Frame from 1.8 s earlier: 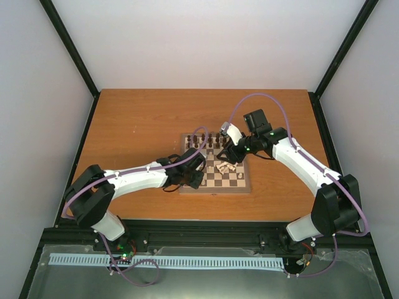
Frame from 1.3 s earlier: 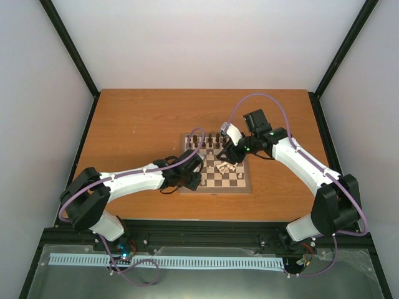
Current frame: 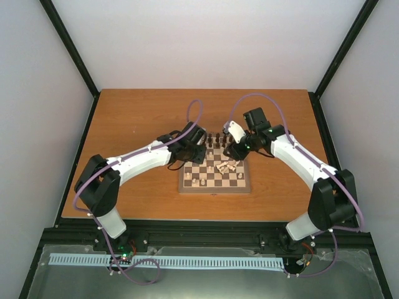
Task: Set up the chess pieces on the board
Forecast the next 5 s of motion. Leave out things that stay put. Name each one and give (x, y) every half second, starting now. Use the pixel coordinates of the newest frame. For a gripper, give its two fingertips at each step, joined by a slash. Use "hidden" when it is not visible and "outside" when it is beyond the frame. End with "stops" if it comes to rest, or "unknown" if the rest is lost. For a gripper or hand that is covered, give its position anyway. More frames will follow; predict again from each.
white chess queen: hidden hidden hidden (224, 153) hidden hidden hidden hidden (211, 181) stops
robot's left gripper: (194, 153)/(205, 156) (187, 125)/(205, 127) (173, 134)/(189, 134) (172, 132)/(188, 132) (170, 130)/(186, 130) (168, 130)/(185, 130) (168, 129)/(185, 129) (168, 130)/(185, 130) (180, 139)/(193, 139) (195, 141)/(207, 144) (203, 150)/(212, 154)
robot's right gripper: (224, 154)/(232, 146) (222, 149)/(228, 143) (220, 152)/(223, 149) (221, 146)/(222, 144) (220, 168)/(221, 166) (213, 180)/(213, 177) (210, 183)/(211, 181) (209, 183)/(212, 174) (235, 150)/(242, 144) (240, 160)/(247, 153) (242, 158)/(249, 150)

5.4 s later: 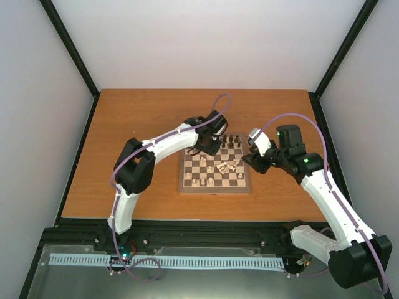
robot's left gripper: (206, 148)/(213, 151) (206, 154)/(211, 156) (209, 153)/(212, 154) (232, 165)/(234, 167) (232, 176)/(234, 178) (232, 176)/(234, 179) (229, 174)/(235, 180) (226, 165)/(231, 170) (220, 169)/(225, 174) stops
robot's right gripper: (243, 158)/(250, 150) (245, 157)/(252, 149) (246, 156)/(253, 149) (255, 150)/(264, 145) stops

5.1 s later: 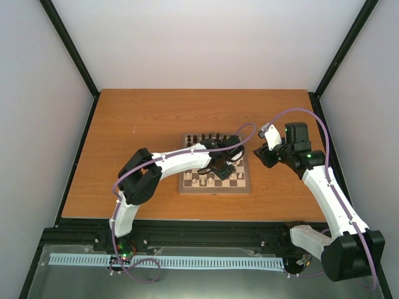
robot's left gripper: (220, 168)/(225, 173) (222, 169)/(227, 174) (222, 167)/(228, 174) (226, 167)/(230, 172) (228, 169)/(231, 173) (226, 169)/(229, 172) (221, 170)/(223, 173) (223, 168)/(226, 170) (225, 165)/(227, 167) stops
robot's right gripper: (255, 152)/(263, 146) (255, 152)/(263, 146) (255, 152)/(263, 147) (255, 152)/(263, 147) (255, 152)/(263, 147) (253, 154)/(261, 148) (246, 155)/(252, 151) (236, 155)/(241, 154) (230, 159)/(234, 158) (227, 159)/(229, 159) (227, 160)/(229, 160)

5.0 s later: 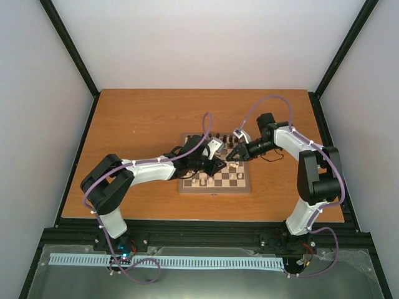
white chess bishop: (228, 162) (228, 162) (231, 153) hidden hidden hidden hidden hidden hidden (226, 181) (226, 181)
robot's left gripper: (223, 163)/(225, 165) (223, 162)/(226, 164) (190, 138)/(206, 142) (170, 140)/(186, 139) (169, 139)/(186, 138) (169, 139)/(186, 138) (170, 140)/(186, 139) (170, 140)/(186, 139) (170, 140)/(186, 139) (172, 142)/(188, 142) (181, 146)/(195, 146)
robot's right gripper: (227, 159)/(229, 159) (227, 159)/(228, 159) (232, 150)/(233, 150) (220, 168)/(221, 166) (221, 176)/(222, 174) (220, 172)/(221, 170) (224, 178)/(225, 176) (226, 182)/(227, 180) (225, 183)/(227, 179) (229, 164)/(233, 157) (236, 156)/(240, 152)

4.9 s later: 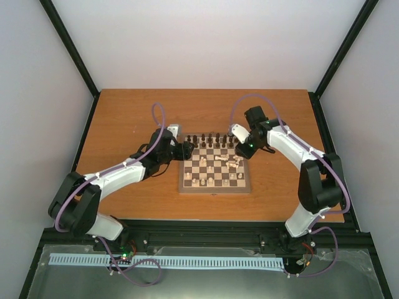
white chess pawn: (237, 158) (236, 158) (235, 158) (234, 158) hidden hidden (225, 175) stops
robot's left gripper: (180, 145)/(194, 146) (184, 147)/(197, 148) (186, 147)/(198, 148) stops
robot's right gripper: (237, 154)/(242, 150) (228, 155)/(232, 151) (226, 155)/(229, 152) (227, 152)/(229, 150) (223, 167)/(224, 165) (223, 174)/(224, 172) (224, 176)/(226, 172) (225, 158)/(229, 153) (225, 163)/(228, 158) (223, 165)/(225, 161) (219, 167)/(222, 161)

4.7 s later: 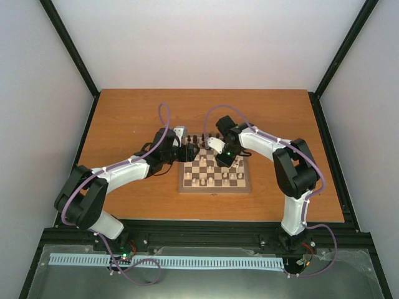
white chess king: hidden hidden hidden (216, 164) (220, 158) (223, 153) (223, 154) (223, 153) (222, 143) (223, 139) (223, 138)
robot's left gripper: (187, 149)/(200, 150) (188, 148)/(200, 149) (188, 148)/(200, 149) (189, 148)/(201, 149) (205, 150)/(214, 152) (215, 152)/(220, 153) (217, 153)/(220, 154) (218, 153)/(220, 153) (218, 143)/(220, 144) (221, 140)/(223, 141) (222, 140)/(224, 141)
robot's right gripper: (219, 166)/(221, 162) (221, 169)/(225, 163) (220, 168)/(222, 164) (220, 167)/(221, 165) (225, 155)/(226, 153) (223, 154)/(225, 152) (224, 156)/(225, 154) (223, 157)/(226, 151) (229, 137)/(233, 135) (226, 138)/(227, 139) (226, 141)/(226, 141)

